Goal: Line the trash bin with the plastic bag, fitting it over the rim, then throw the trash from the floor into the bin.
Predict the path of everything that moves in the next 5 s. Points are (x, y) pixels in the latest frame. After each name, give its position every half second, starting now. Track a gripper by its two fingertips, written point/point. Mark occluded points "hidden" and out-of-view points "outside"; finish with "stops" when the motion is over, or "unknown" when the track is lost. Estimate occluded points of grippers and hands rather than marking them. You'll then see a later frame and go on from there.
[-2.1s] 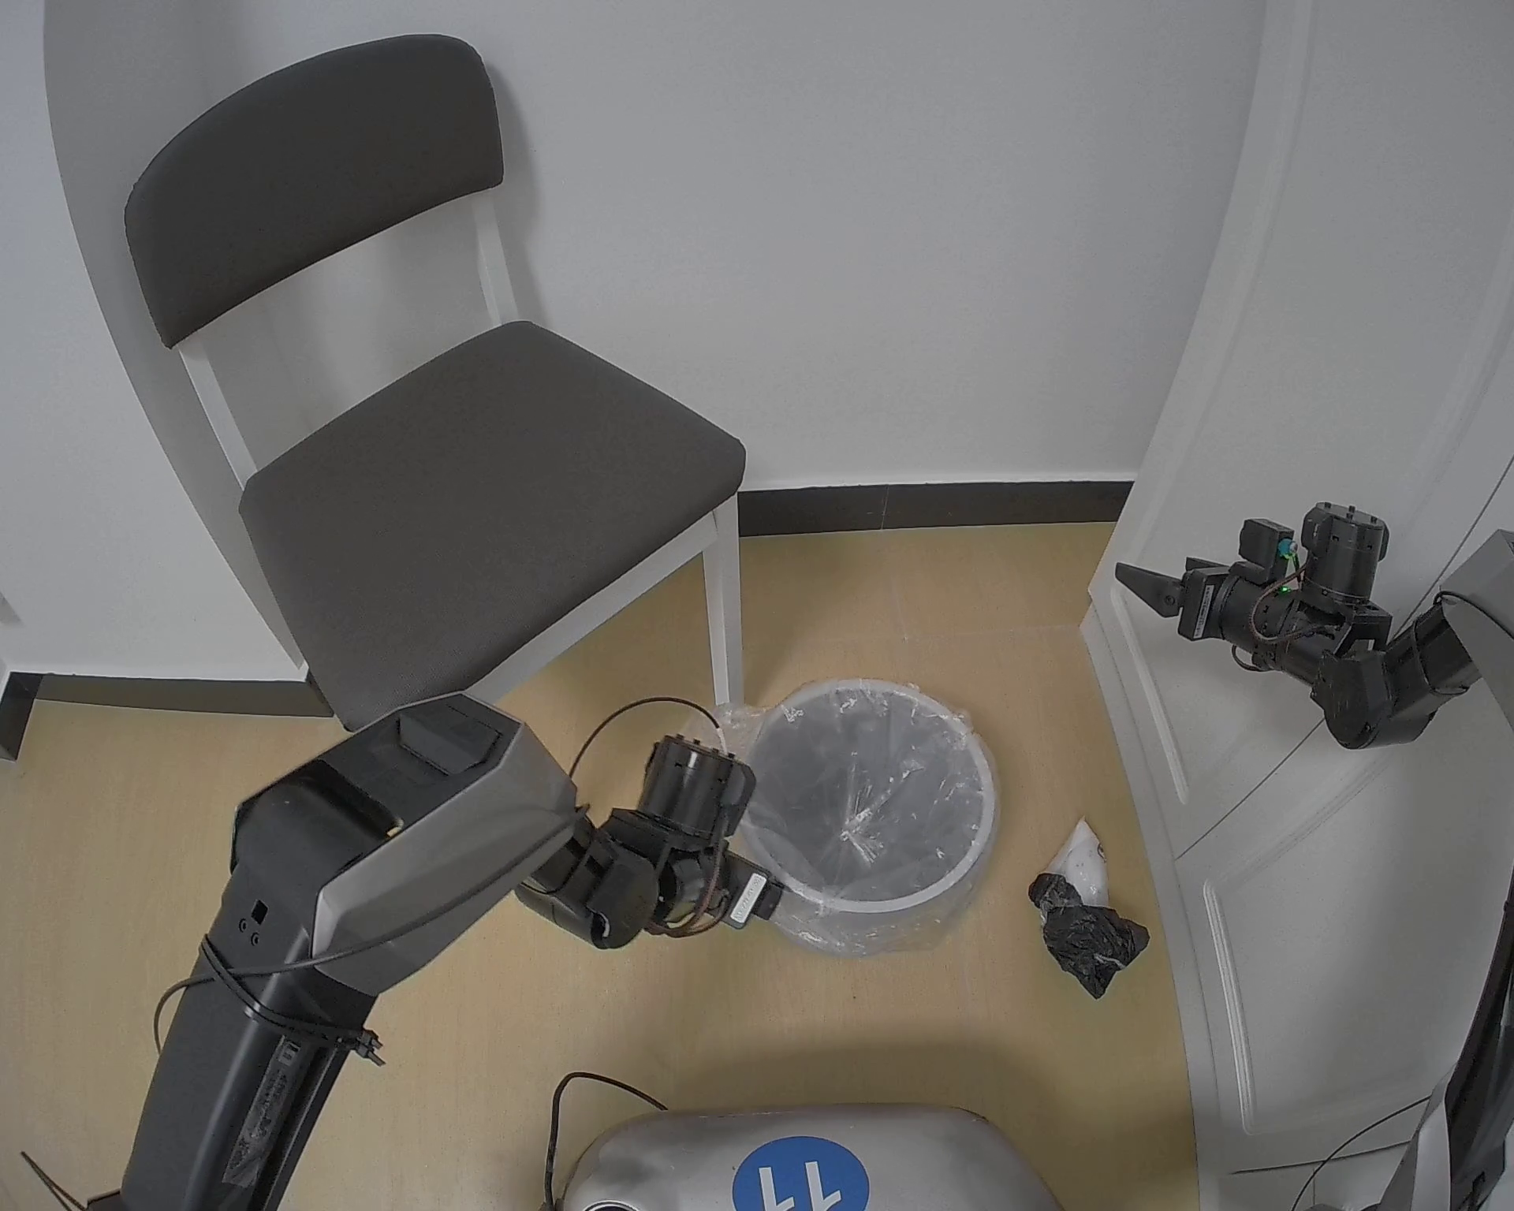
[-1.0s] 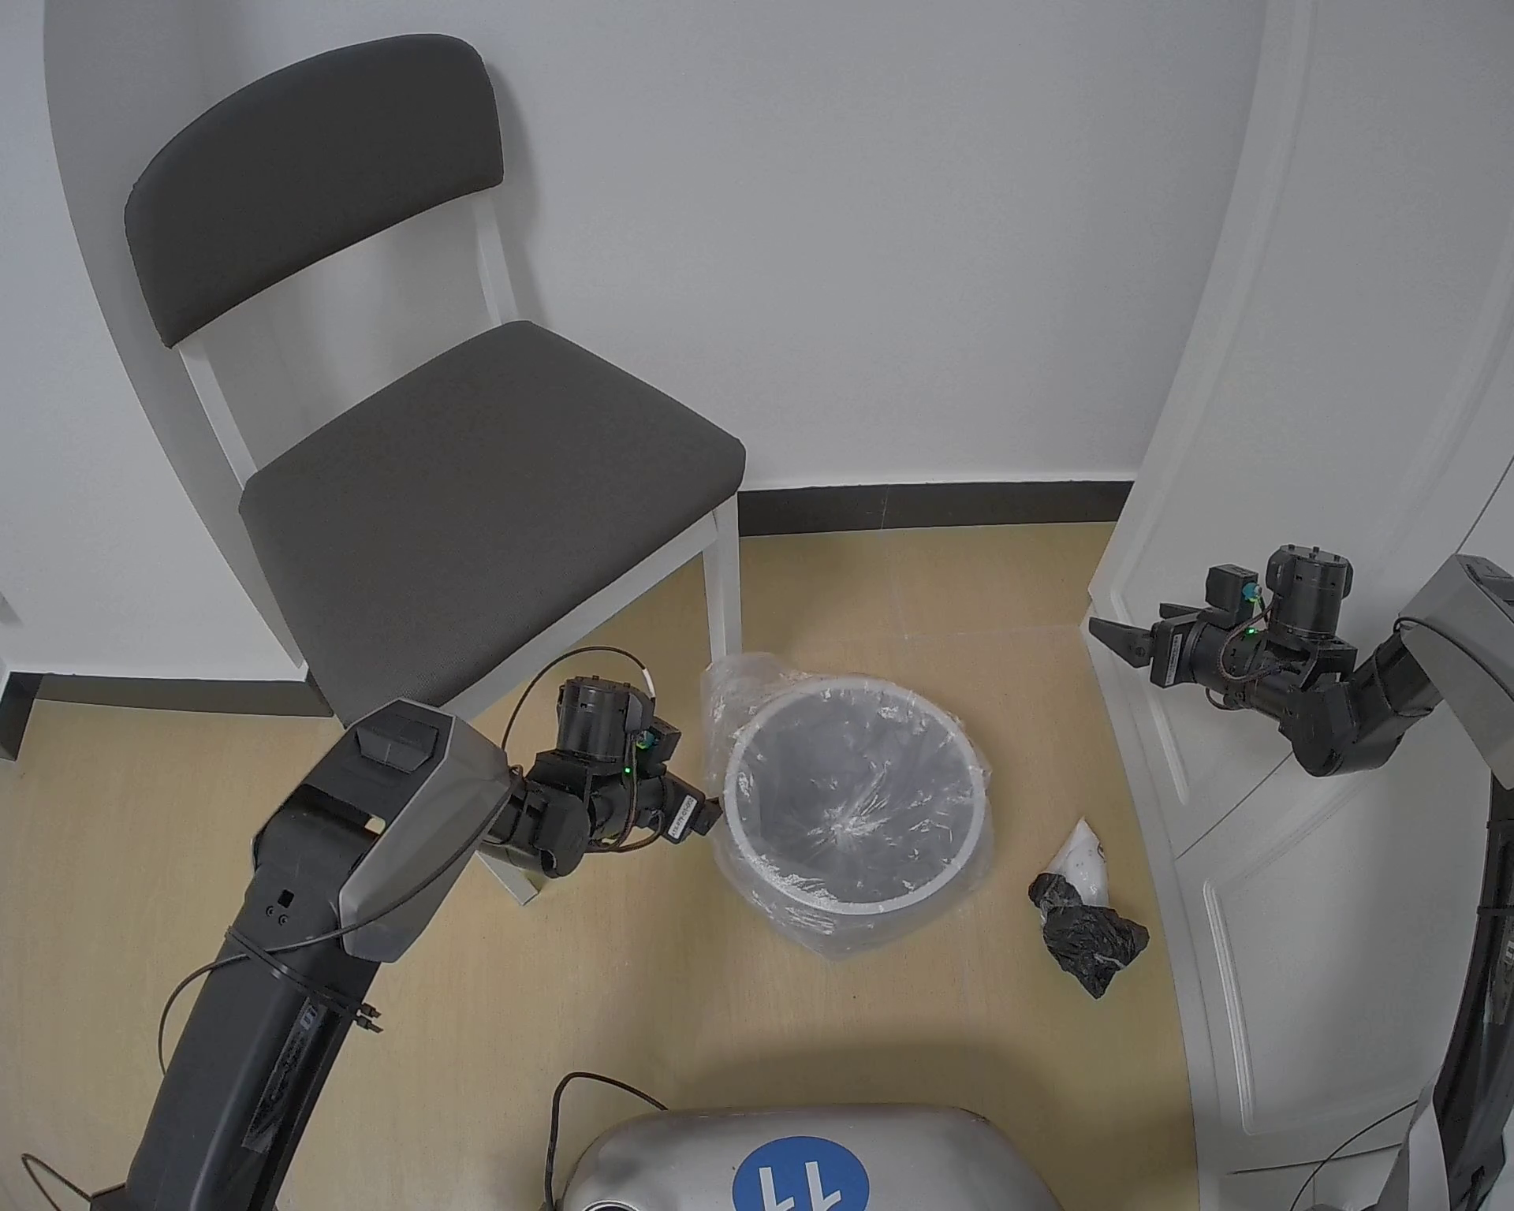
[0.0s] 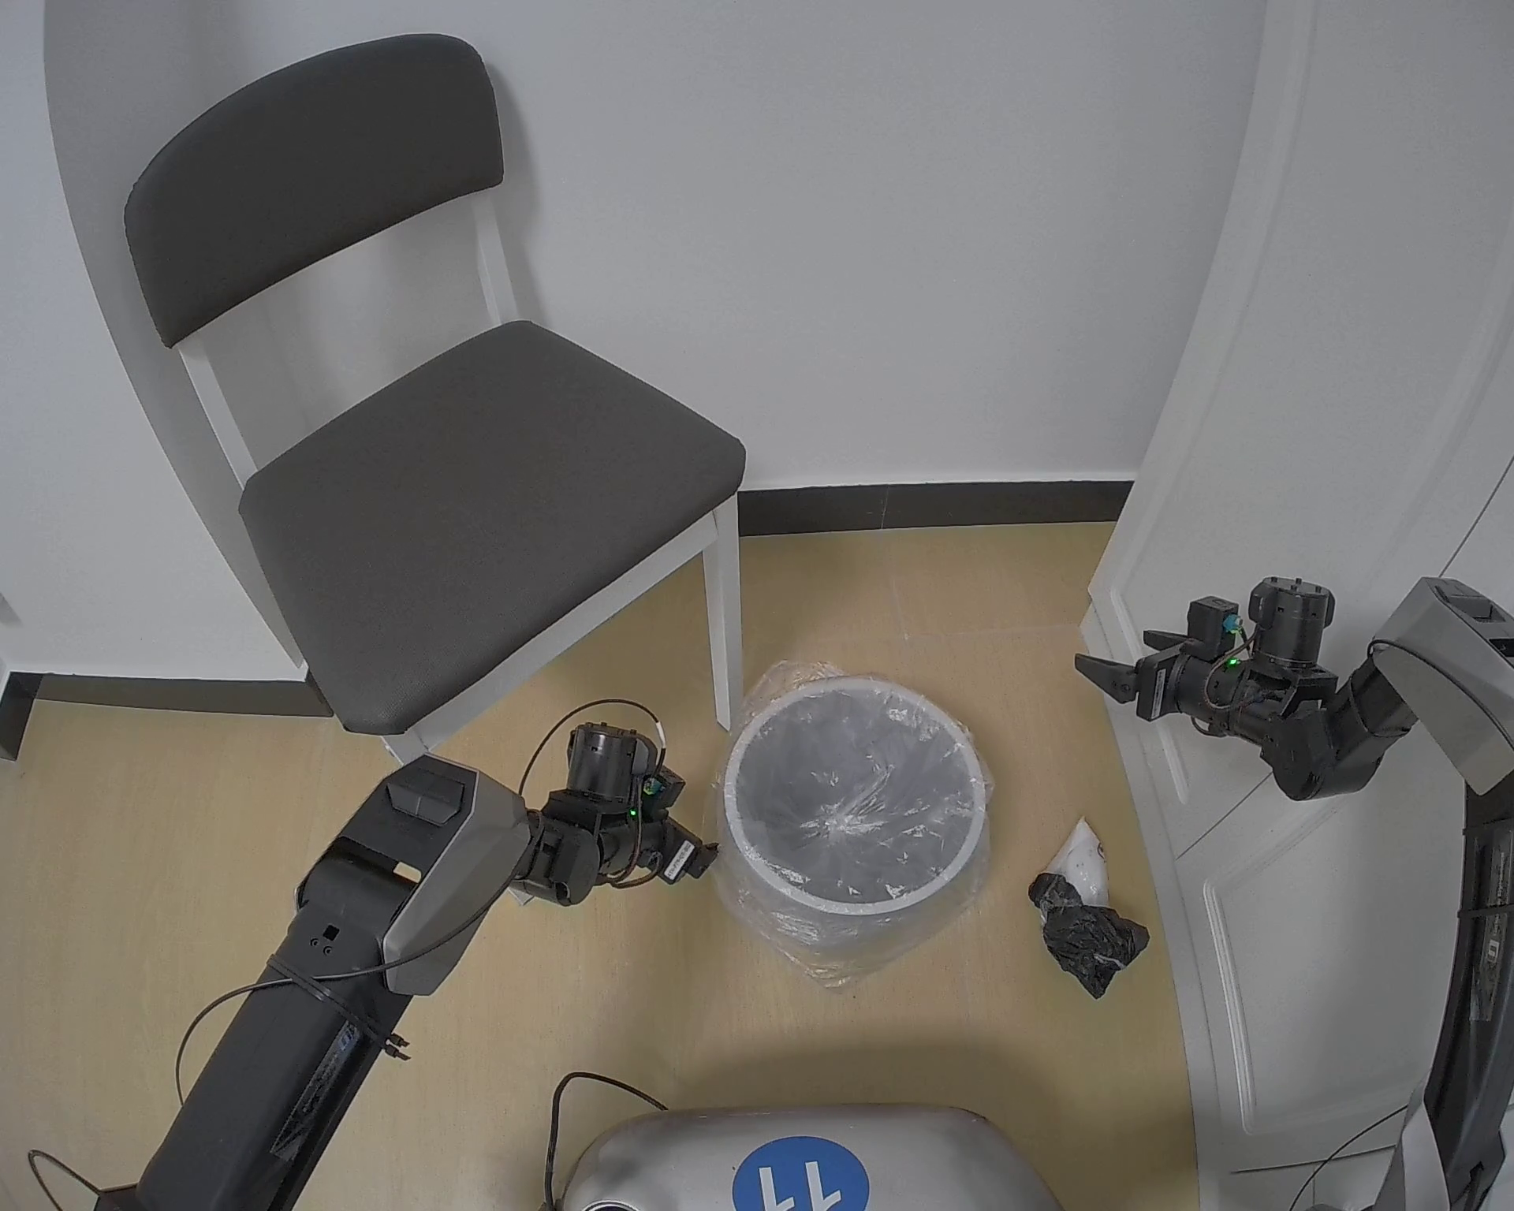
robot's left gripper: (644, 797)/(714, 849) (618, 783)/(694, 836) (617, 772)/(702, 828) (621, 769)/(709, 820) (622, 772)/(712, 823) (630, 772)/(721, 822) (630, 777)/(721, 827) (615, 760)/(711, 809) (598, 808)/(694, 858) (595, 718)/(685, 766) (605, 698)/(682, 753)
robot's right gripper: (1080, 662)/(1146, 640) (1041, 737)/(1105, 713) (1016, 832)/(1084, 797) (959, 822)/(1025, 783) (969, 786)/(1034, 752) (974, 810)/(1038, 782) (989, 789)/(1054, 761) (1025, 762)/(1092, 726) (1024, 751)/(1102, 719) (1035, 731)/(1113, 699) (1038, 718)/(1115, 687)

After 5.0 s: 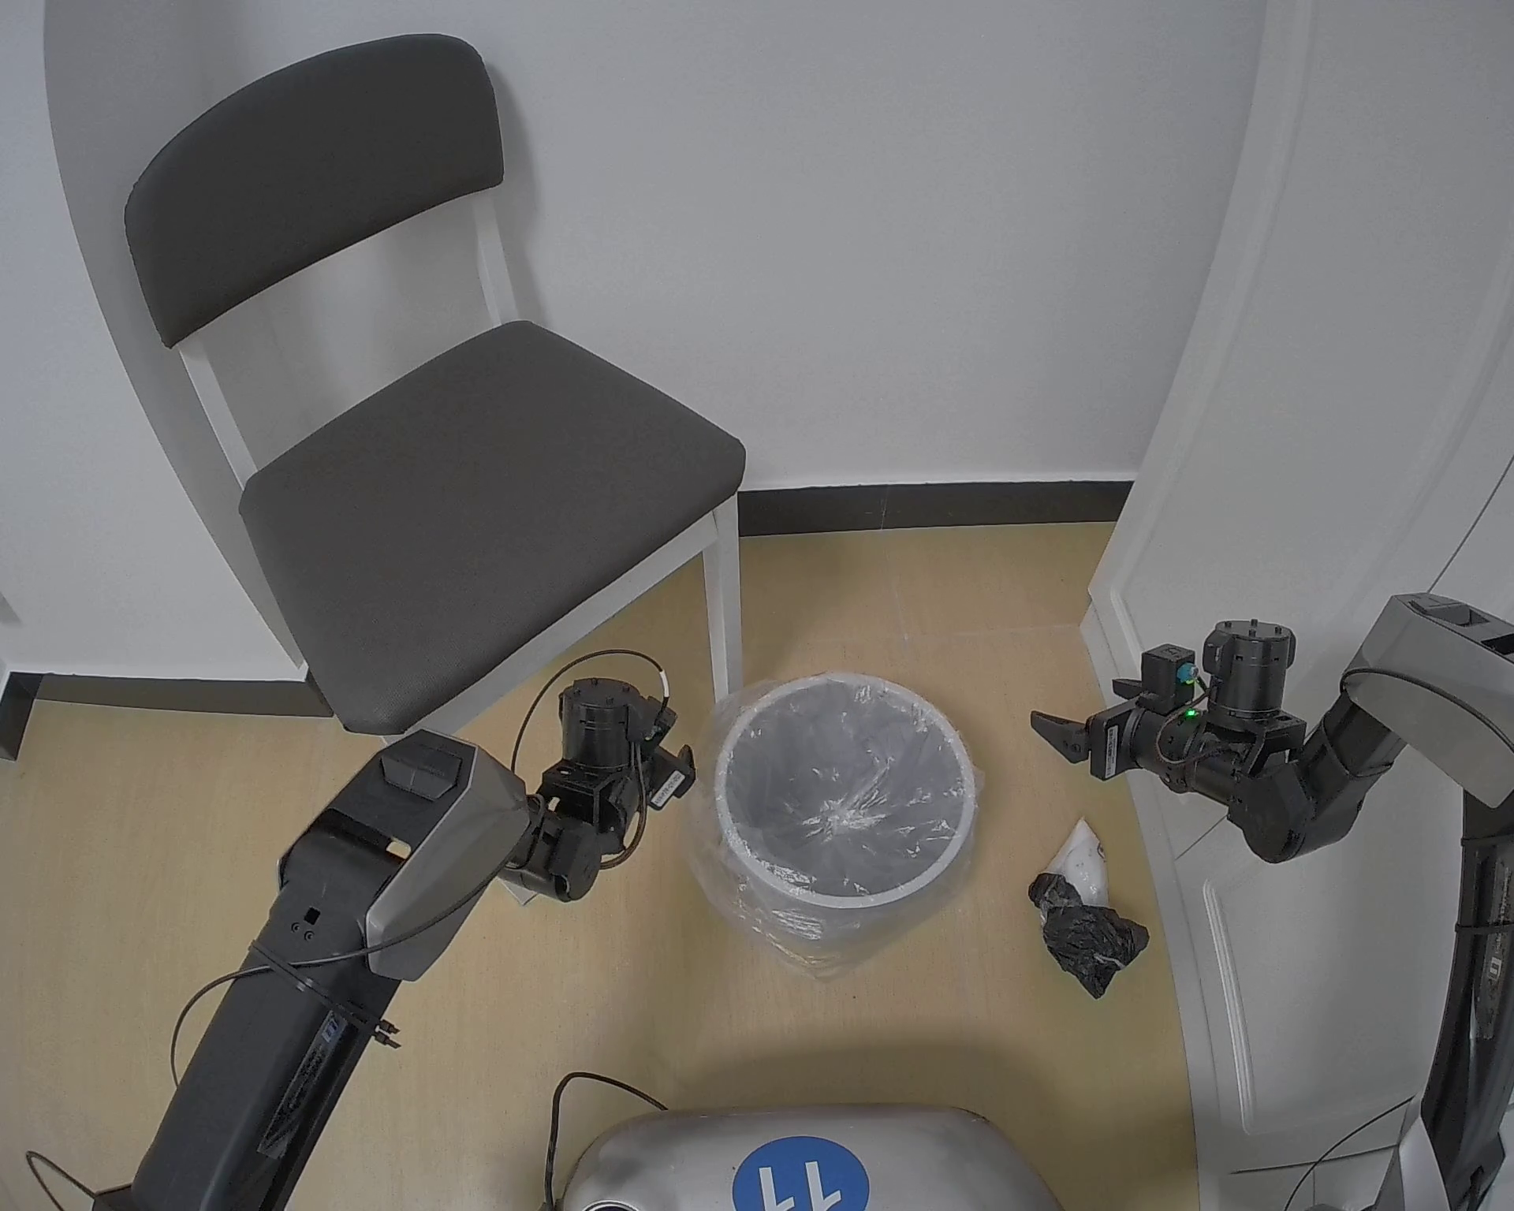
gray trash bin with white rim: (845, 804) (845, 804) (860, 806) (876, 808) stops
clear plastic bag: (835, 818) (842, 823) (857, 824) (872, 825) stops
robot's left gripper: (605, 698)/(682, 753) (633, 769)/(700, 829) (665, 759)/(732, 820) (688, 754)/(754, 817) (626, 725)/(696, 786) (616, 710)/(687, 781) (618, 639)/(731, 707) (562, 560)/(727, 594) (403, 538)/(572, 553) (350, 506)/(524, 519) (349, 513)/(524, 532)
robot's right gripper: (1038, 718)/(1115, 687) (1036, 718)/(1113, 687) (1035, 722)/(1111, 691) (1038, 723)/(1113, 692) (1037, 726)/(1112, 694) (1052, 730)/(1129, 691) (1084, 714)/(1174, 686) (1018, 744)/(1117, 738) (959, 734)/(1062, 758) (951, 782)/(1046, 804) (944, 807)/(1036, 831)

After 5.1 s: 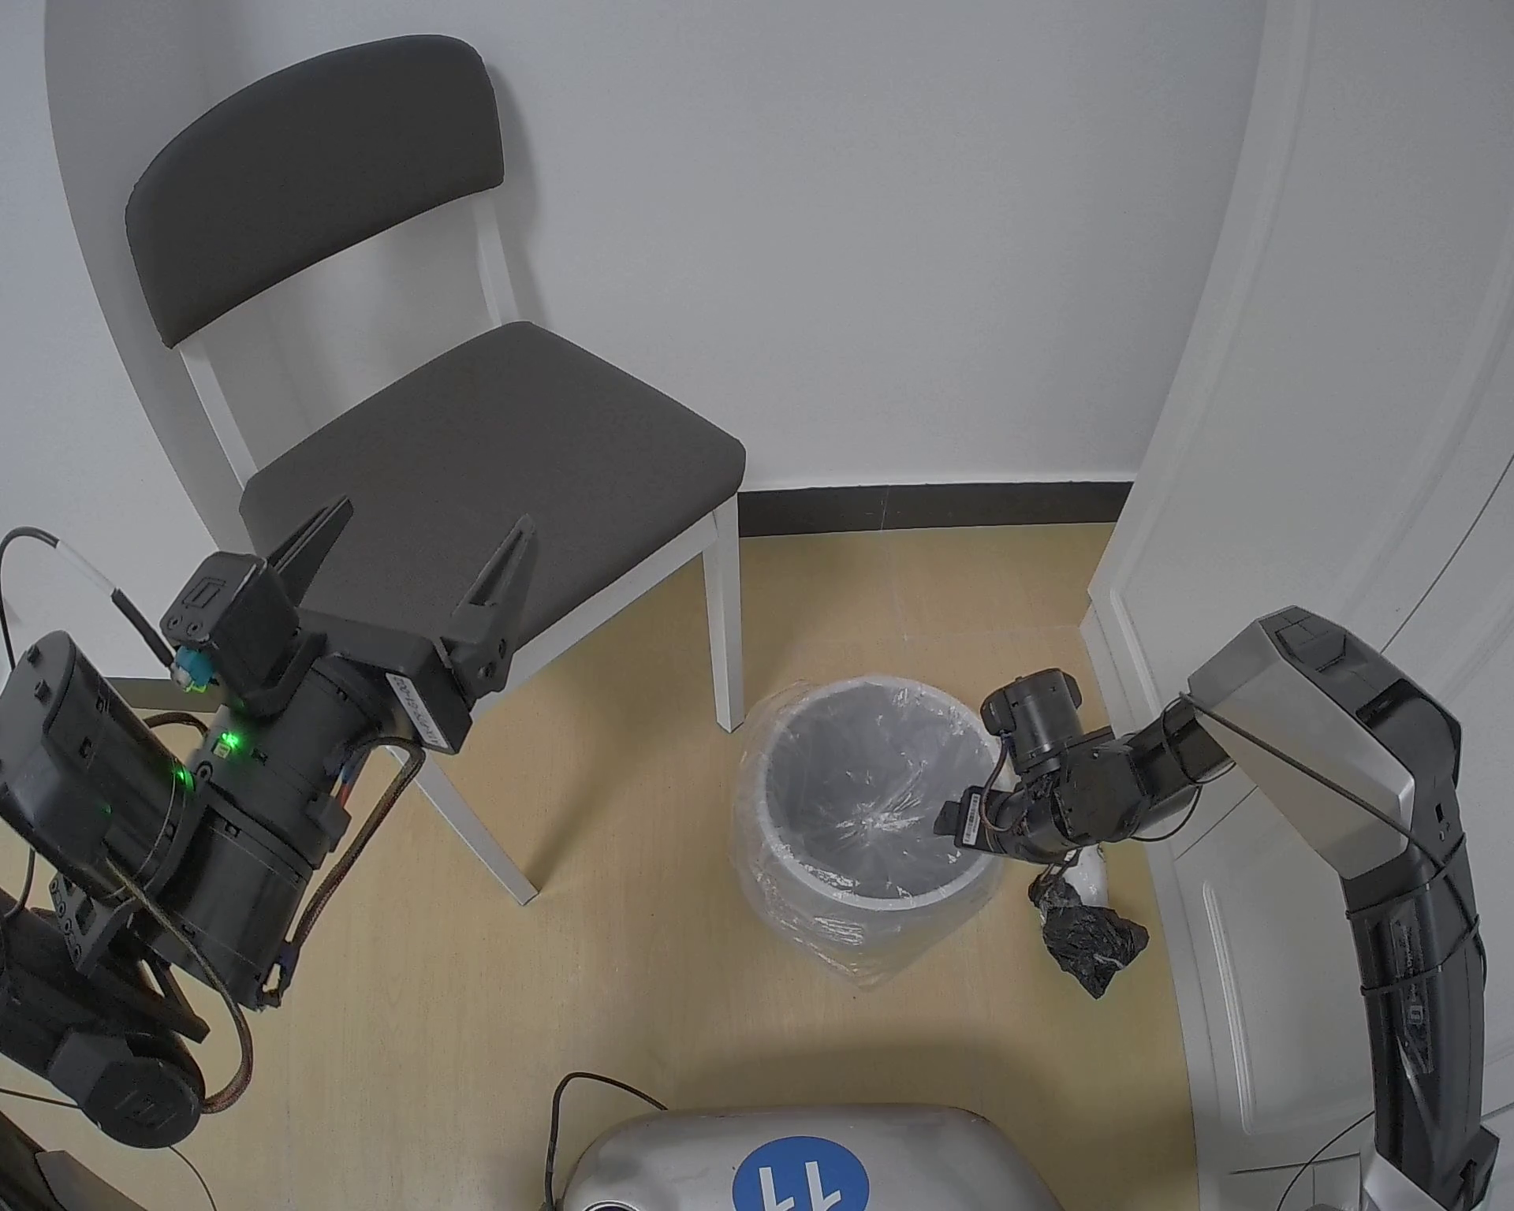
robot's left gripper: (348, 514)/(523, 535) (346, 523)/(521, 546) (353, 530)/(531, 558) (354, 535)/(535, 570) (365, 560)/(545, 602) (376, 587)/(554, 636) (385, 616)/(561, 670) (397, 629)/(571, 685) (411, 649)/(582, 708) (418, 658)/(589, 720) (436, 701)/(607, 780)
robot's right gripper: (945, 827)/(1037, 845) (968, 836)/(1059, 853) (950, 819)/(1045, 826) (1051, 782)/(1142, 772) (1026, 791)/(1111, 781) (1032, 792)/(1097, 752) (1032, 807)/(1083, 755) (985, 837)/(1032, 785) (976, 846)/(1024, 800) (993, 809)/(1053, 778) (1033, 791)/(1111, 793)

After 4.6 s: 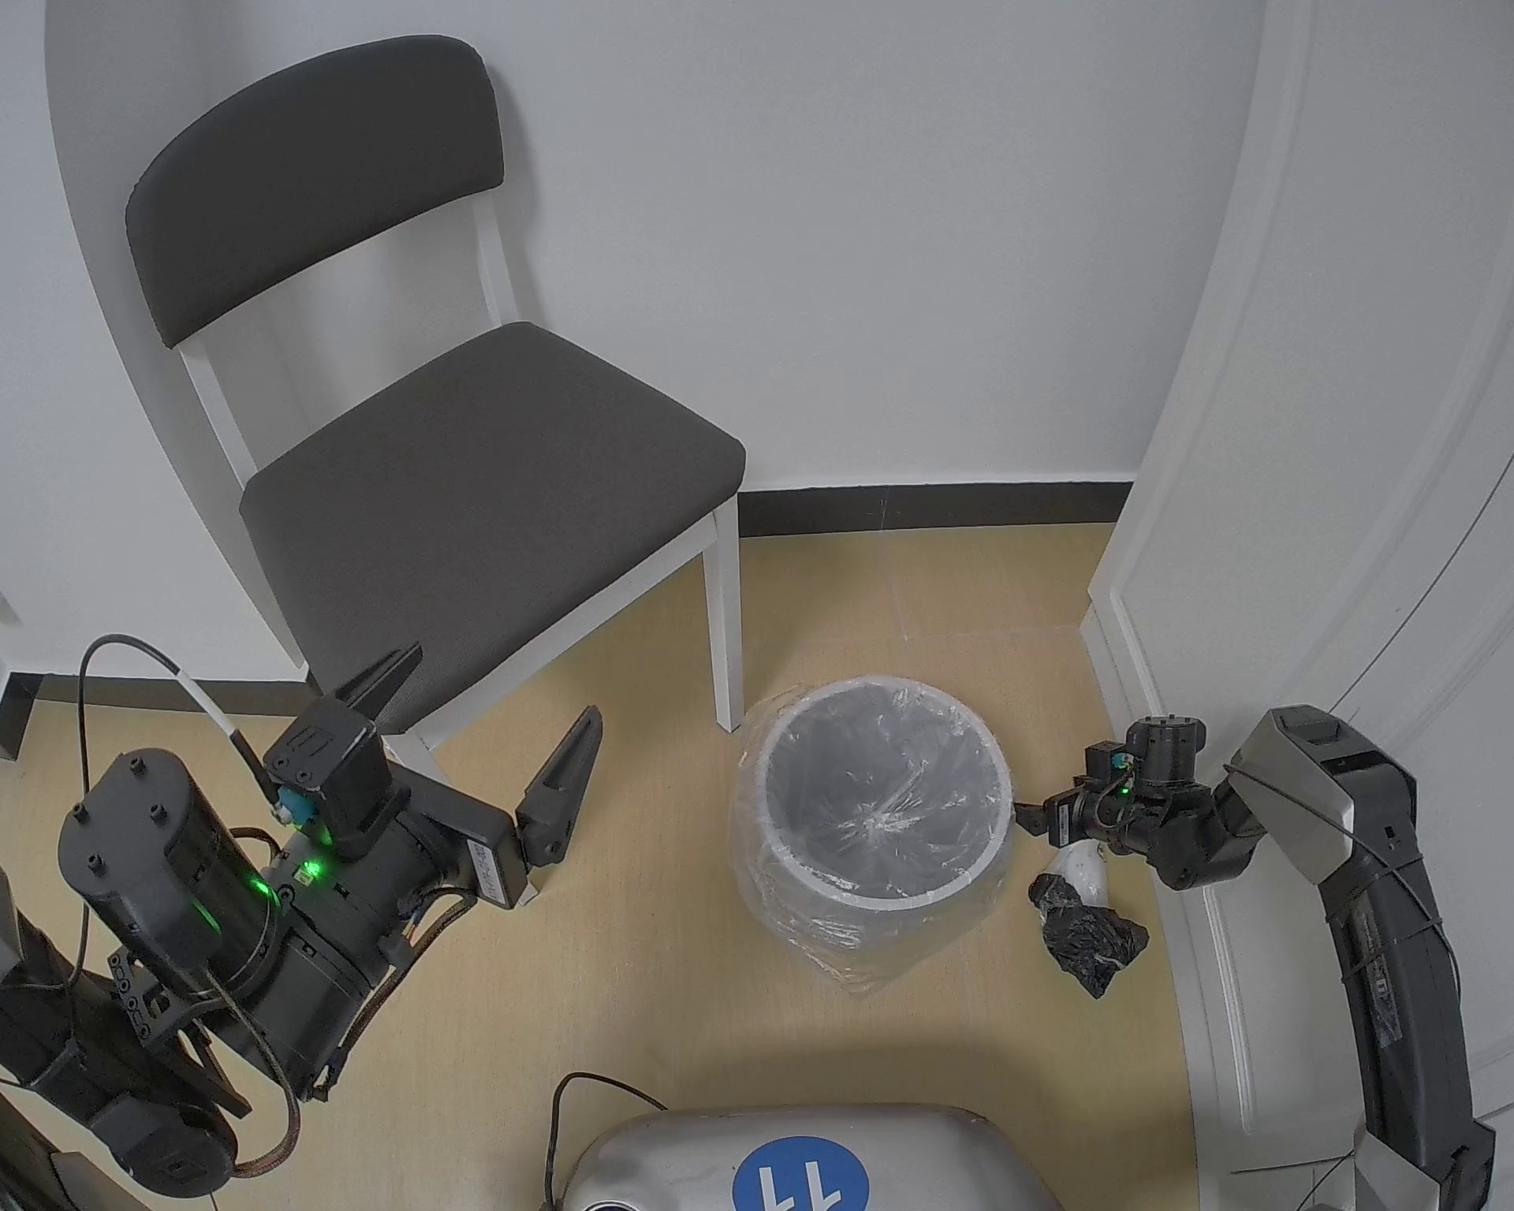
gray trash bin with white rim: (882, 809) (887, 806) (906, 794) (908, 792) (881, 792) (852, 788) (837, 774) (835, 739) stops
clear plastic bag: (873, 828) (878, 824) (899, 808) (901, 807) (874, 807) (846, 801) (832, 786) (830, 749) stops
crumpled black and white trash: (1086, 913) (1090, 910) (1105, 896) (1107, 893) (1086, 894) (1063, 892) (1051, 878) (1046, 843) stops
robot's left gripper: (418, 659)/(589, 721) (441, 708)/(612, 792) (448, 711)/(620, 796) (470, 732)/(645, 828) (476, 738)/(654, 840) (475, 739)/(652, 840) (474, 741)/(652, 843) (478, 745)/(655, 847) (488, 758)/(661, 860) (486, 767)/(659, 871) (489, 771)/(661, 876)
robot's right gripper: (1009, 806)/(1075, 782) (1025, 787)/(1104, 789) (1025, 786)/(1104, 788) (1033, 790)/(1112, 792) (1035, 791)/(1113, 793) (1037, 791)/(1115, 792) (1035, 793)/(1114, 794) (1028, 781)/(1105, 784) (996, 803)/(1070, 812) (1004, 847)/(1078, 853) (1007, 864)/(1082, 867)

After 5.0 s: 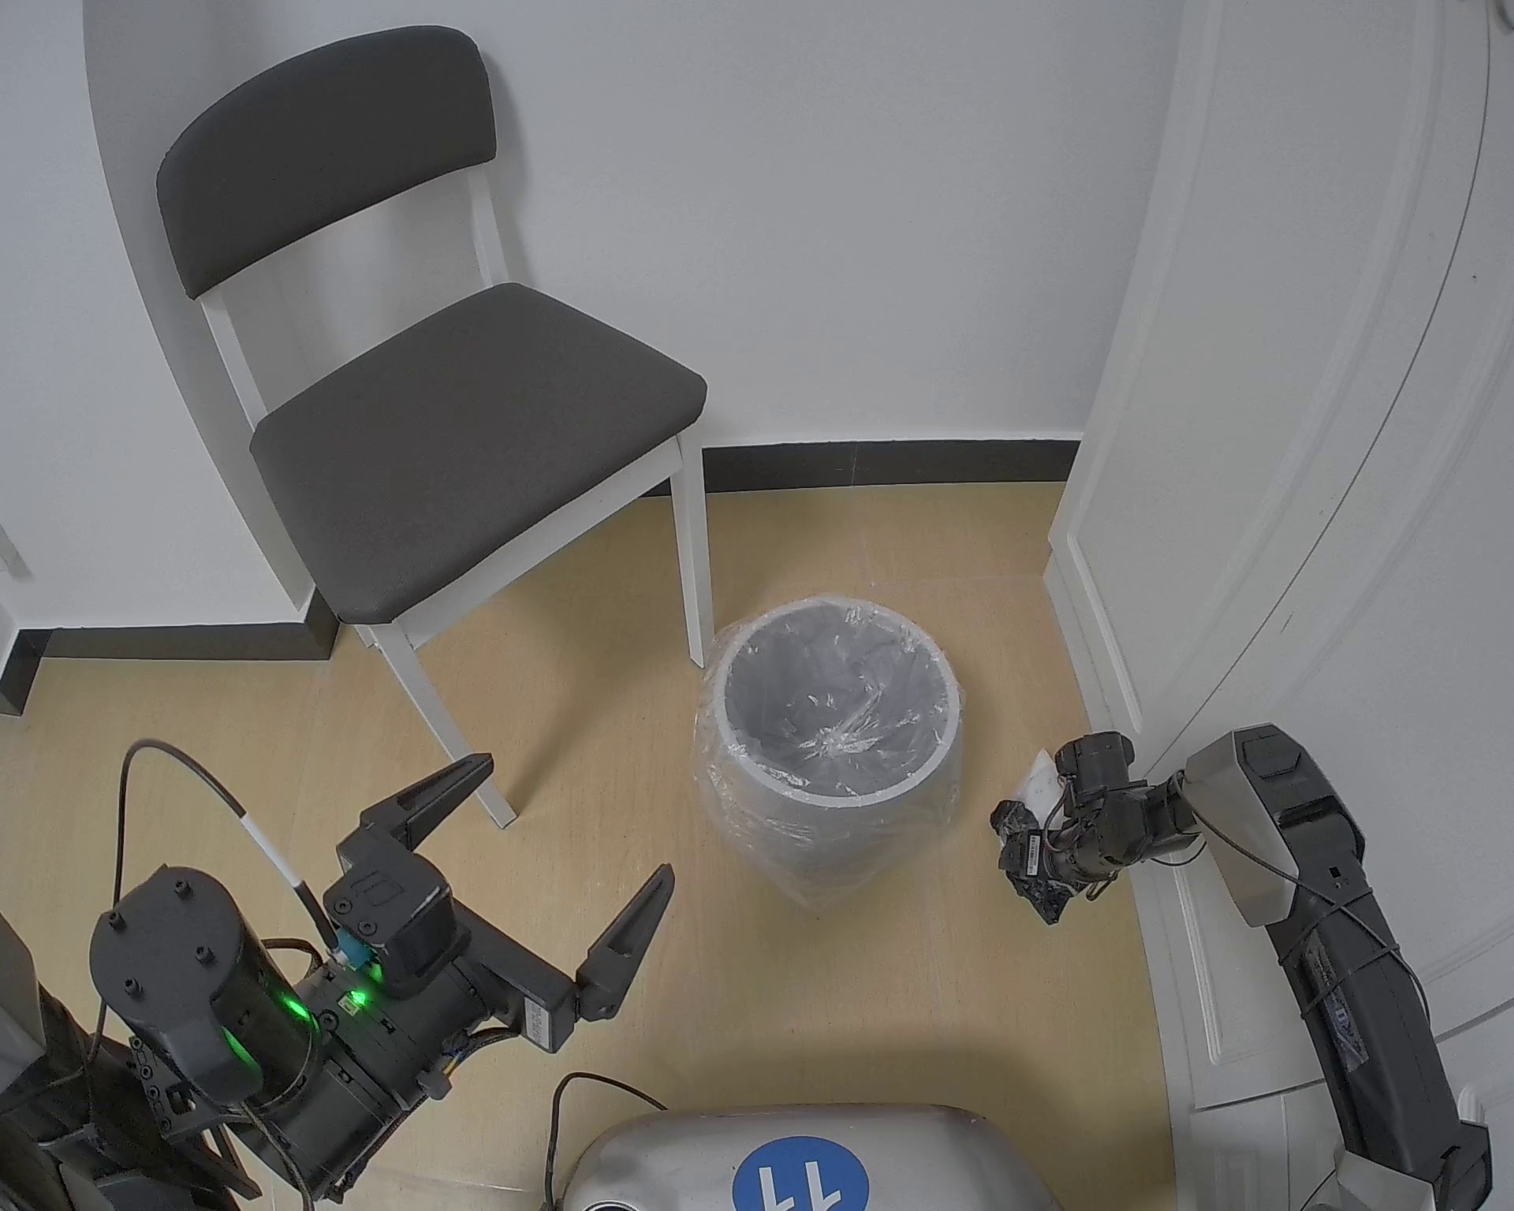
gray trash bin with white rim: (835, 736) (835, 736) (835, 736) (835, 736) (835, 736) (835, 736) (835, 736) (835, 736) (828, 744) (819, 755) (821, 763)
clear plastic bag: (830, 745) (830, 745) (830, 745) (830, 745) (830, 745) (830, 745) (830, 745) (830, 745) (823, 755) (814, 768) (817, 777)
crumpled black and white trash: (1046, 840) (1046, 840) (1055, 844) (1054, 825) (1050, 737) (1044, 631) (1037, 535) (1034, 517) (1030, 532) (1025, 550) (1021, 561)
robot's left gripper: (489, 771)/(661, 876) (494, 774)/(666, 881) (494, 774)/(667, 881) (494, 771)/(668, 880) (489, 775)/(663, 888) (482, 778)/(654, 894) (471, 769)/(644, 887) (463, 745)/(642, 859) (482, 743)/(668, 860) (482, 777)/(655, 897) (503, 813)/(667, 934)
robot's right gripper: (1007, 864)/(1082, 867) (1007, 864)/(1082, 866) (1041, 866)/(1048, 865) (1038, 867)/(1042, 867) (1033, 765)/(1038, 765) (1047, 617)/(1052, 616) (1042, 553)/(1048, 548) (1036, 569)/(1041, 564) (1042, 563)/(1047, 559) (1037, 576)/(1042, 571) (1015, 615)/(1020, 610)

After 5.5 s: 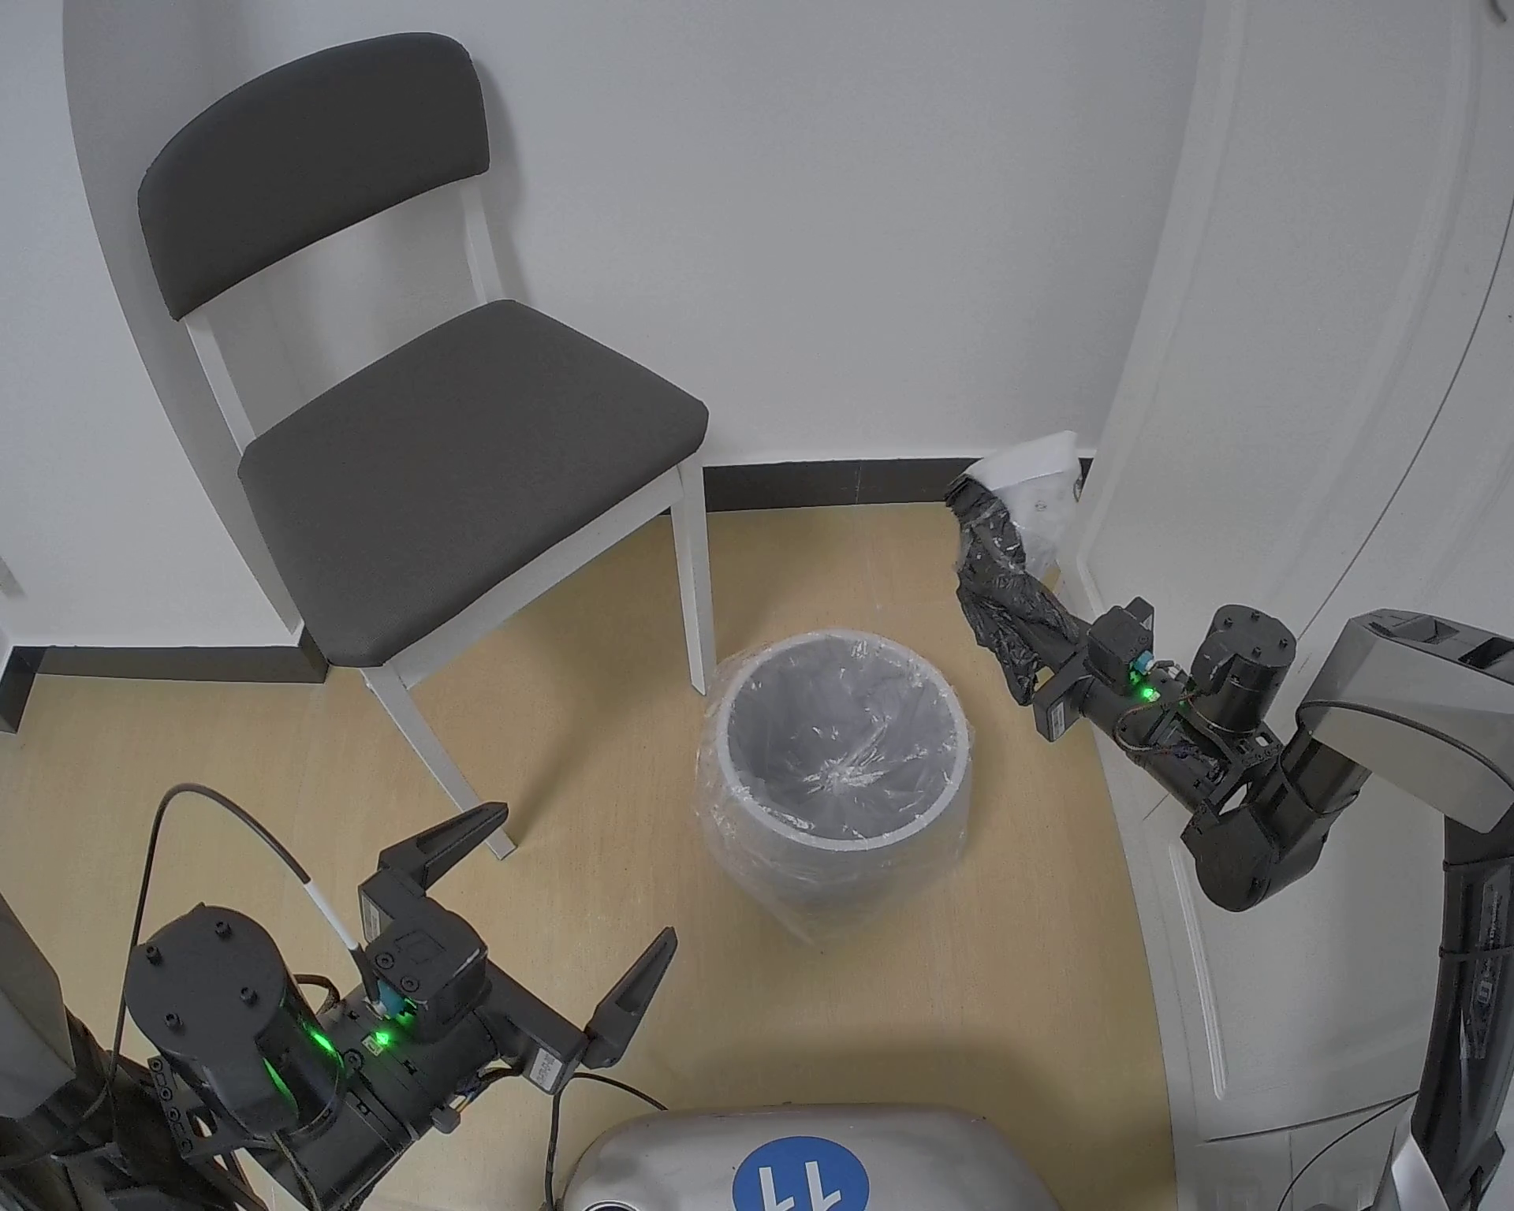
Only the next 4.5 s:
gray trash bin with white rim: (840, 766) (845, 771) (846, 784) (849, 807) (851, 826) stops
clear plastic bag: (835, 780) (837, 785) (839, 799) (842, 823) (844, 845) stops
crumpled black and white trash: (1017, 561) (993, 592) (978, 606) (975, 608) (933, 619) (858, 690) (874, 785) (899, 776) (863, 780) (848, 783)
robot's left gripper: (503, 820)/(664, 938) (500, 812)/(662, 929) (498, 815)/(659, 933) (498, 818)/(659, 935) (491, 812)/(653, 928) (467, 777)/(632, 887) (426, 723)/(597, 823) (400, 692)/(575, 788) (384, 665)/(559, 768) (378, 664)/(553, 769)
robot's right gripper: (1016, 609)/(1022, 605) (990, 648)/(995, 643) (980, 662)/(985, 657) (977, 664)/(982, 659) (945, 688)/(951, 683) (891, 729)/(893, 722) (937, 806)/(934, 801) (988, 741)/(983, 736) (926, 743)/(920, 740) (929, 776)/(895, 753)

